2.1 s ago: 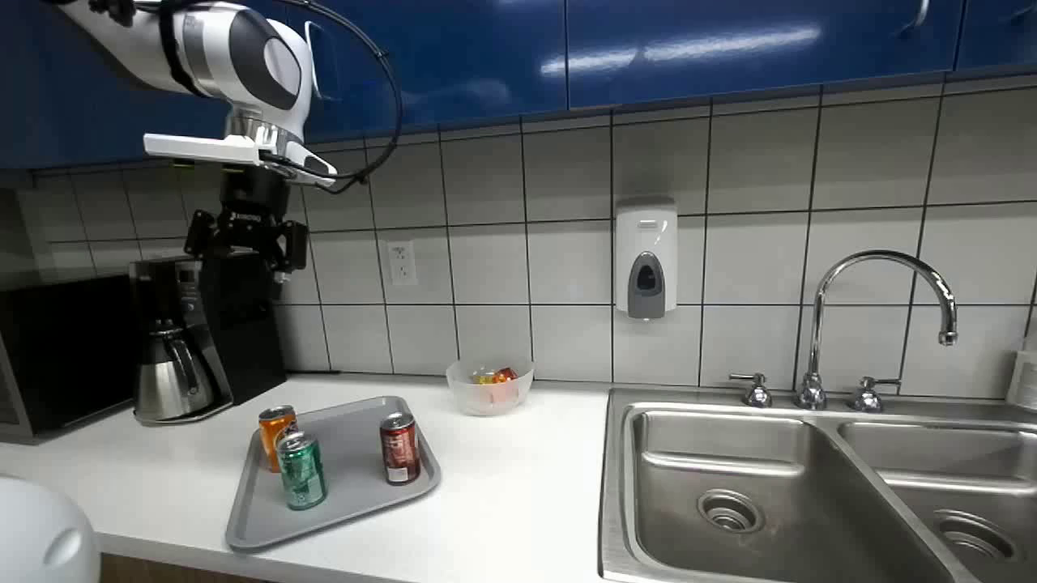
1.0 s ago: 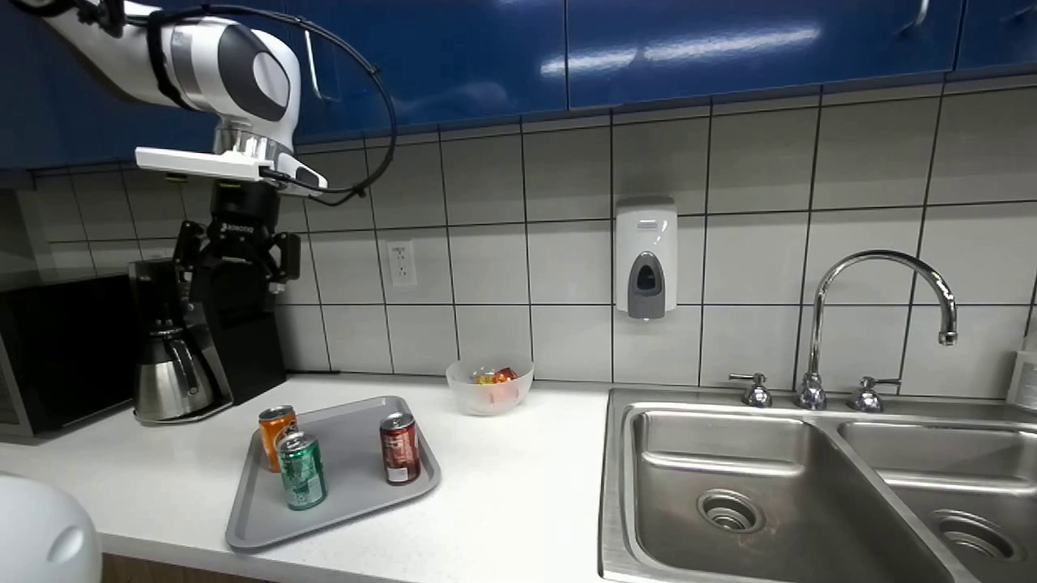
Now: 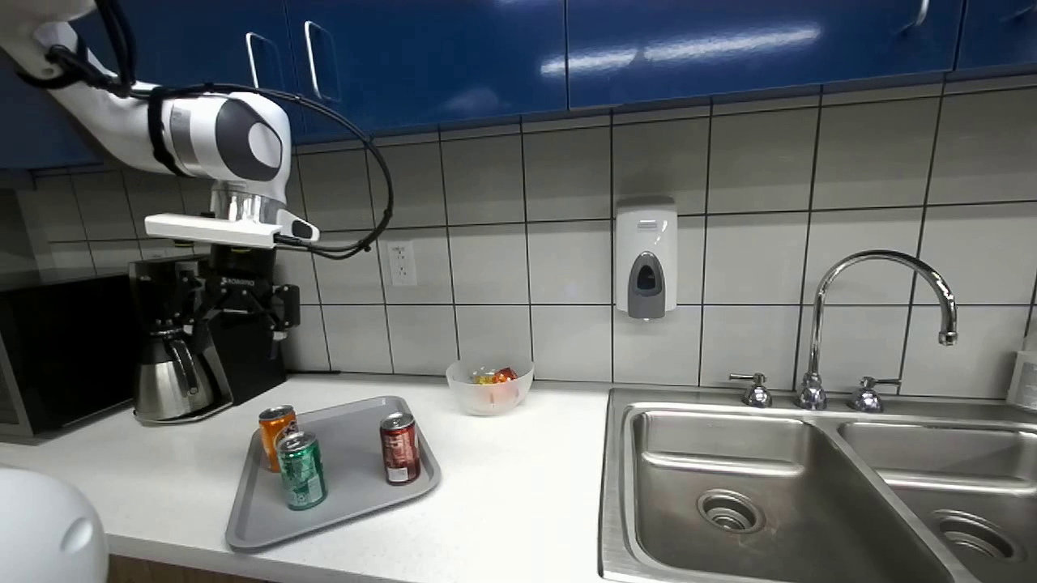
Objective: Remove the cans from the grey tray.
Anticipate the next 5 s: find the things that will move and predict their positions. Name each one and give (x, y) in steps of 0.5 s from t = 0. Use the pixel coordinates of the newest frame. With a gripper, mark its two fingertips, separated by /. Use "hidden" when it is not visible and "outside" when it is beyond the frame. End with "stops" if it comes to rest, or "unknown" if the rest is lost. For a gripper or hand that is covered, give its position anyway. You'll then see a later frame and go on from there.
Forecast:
gripper: (271, 356)/(203, 352) (266, 376)/(200, 374) (268, 397)/(205, 395) (276, 413)/(215, 414) (282, 420)/(223, 424) (290, 425)/(234, 430) (299, 426)/(245, 430) (300, 427)/(247, 431) (308, 425)/(257, 430) stops

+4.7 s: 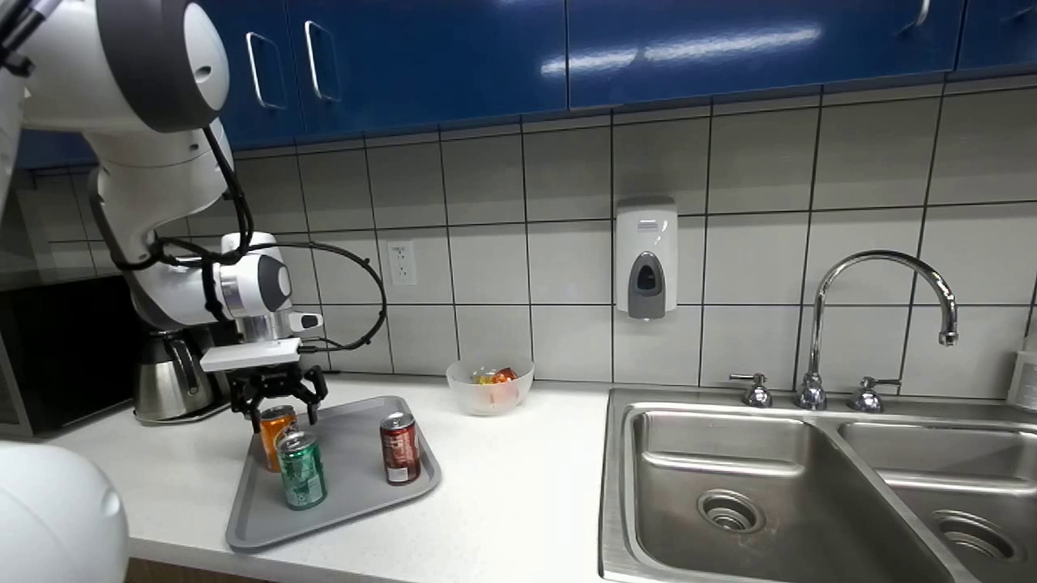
orange soda can: (280, 439) (280, 439) (279, 439) (271, 432) (259, 421) (228, 434) (200, 447) (194, 462) stops
gripper: (313, 421)/(262, 430) (308, 423)/(257, 433) (299, 431)/(264, 438) (298, 428)/(264, 434) (281, 415)/(246, 420) (250, 422)/(211, 428) (221, 439)/(179, 447) (210, 447)/(165, 457) (217, 434)/(150, 448) (218, 416)/(153, 429) (229, 383)/(164, 390)

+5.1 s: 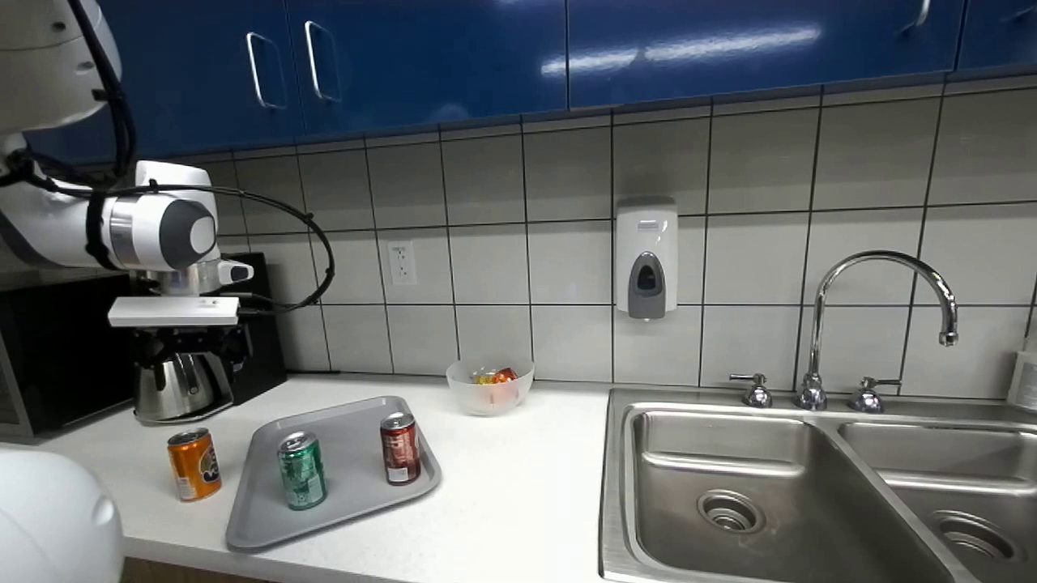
gripper: (232, 380)/(167, 387) (258, 379)/(195, 385) (279, 384)/(217, 389) (279, 386)/(217, 392) (291, 390)/(232, 401) (306, 404)/(249, 416) (323, 418)/(267, 429) (325, 434)/(267, 445) (331, 445)/(274, 455) (330, 451)/(273, 460) (322, 457)/(284, 463)

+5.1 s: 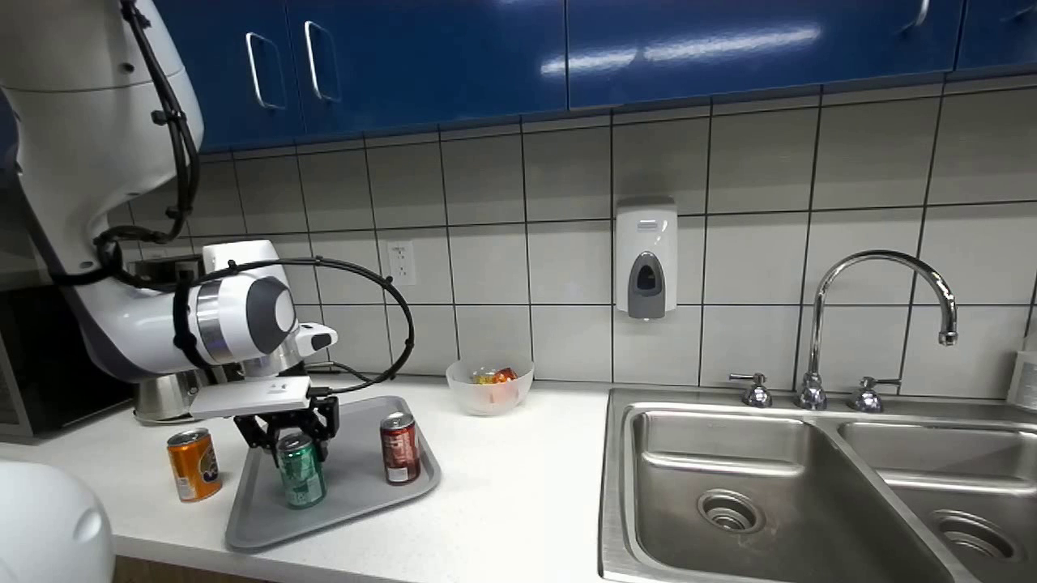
green soda can: (300, 470) (294, 453) (295, 449) (317, 455) (340, 460) (363, 469) (386, 473) (408, 476) (420, 486) (416, 499) (416, 503)
gripper: (322, 456)/(284, 463) (317, 440)/(279, 445) (316, 436)/(278, 439) (339, 444)/(302, 444) (363, 449)/(326, 448) (385, 458)/(349, 457) (415, 466)/(380, 463) (432, 464)/(396, 462) (443, 473)/(407, 472) (439, 488)/(401, 486) (446, 483)/(391, 481)

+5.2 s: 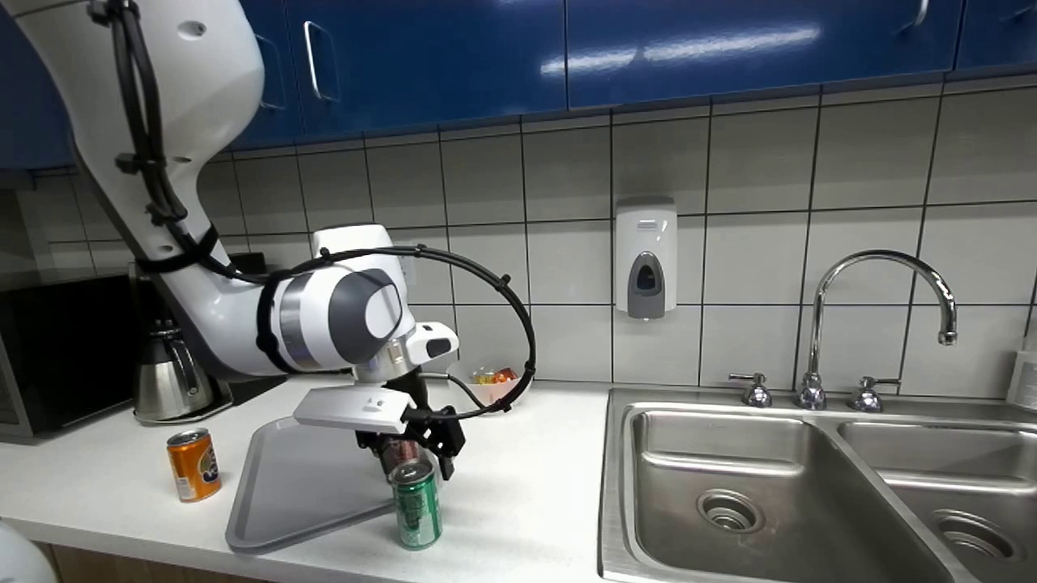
red soda can: (400, 449) (400, 449) (400, 449) (400, 449) (400, 449) (400, 449) (400, 449) (400, 449) (400, 448) (401, 440) (407, 424)
gripper: (447, 474)/(392, 471) (436, 437)/(382, 436) (420, 424)/(367, 424) (421, 424)/(369, 424) (410, 420)/(360, 421) (419, 420)/(370, 421) (423, 431)/(373, 434) (425, 434)/(378, 437) (419, 439)/(387, 441) (420, 431)/(388, 434) (425, 412)/(393, 415)

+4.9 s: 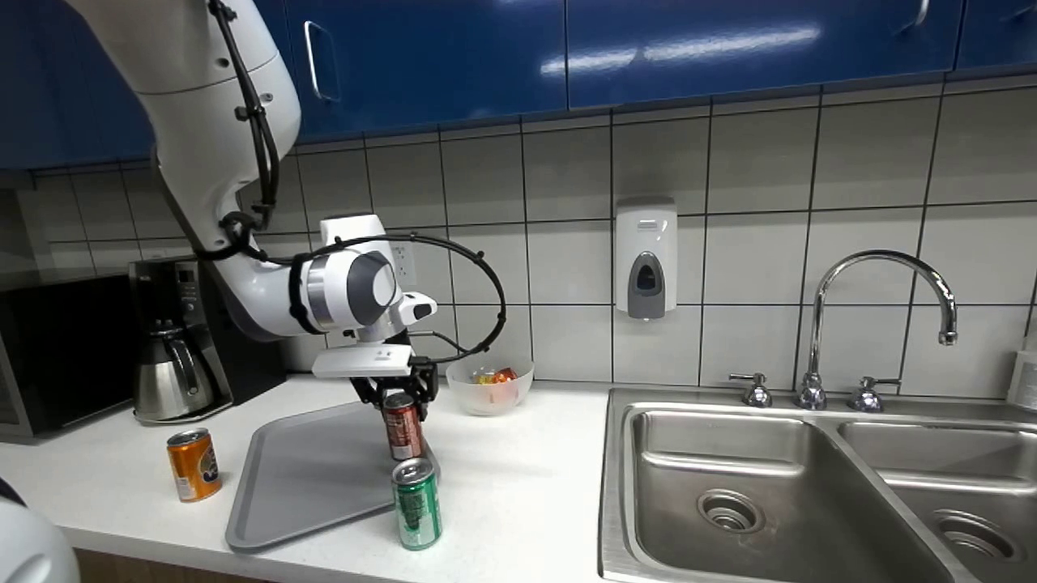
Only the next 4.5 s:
red soda can: (402, 428) (423, 414) (447, 413) (458, 419) (464, 425) (460, 433) stops
gripper: (422, 417)/(390, 420) (442, 404)/(411, 405) (466, 403)/(434, 403) (478, 411)/(447, 410) (485, 417)/(455, 417) (480, 426)/(450, 424) (486, 417)/(442, 415) (478, 392)/(434, 392) (470, 368)/(424, 371) (438, 363)/(390, 368)

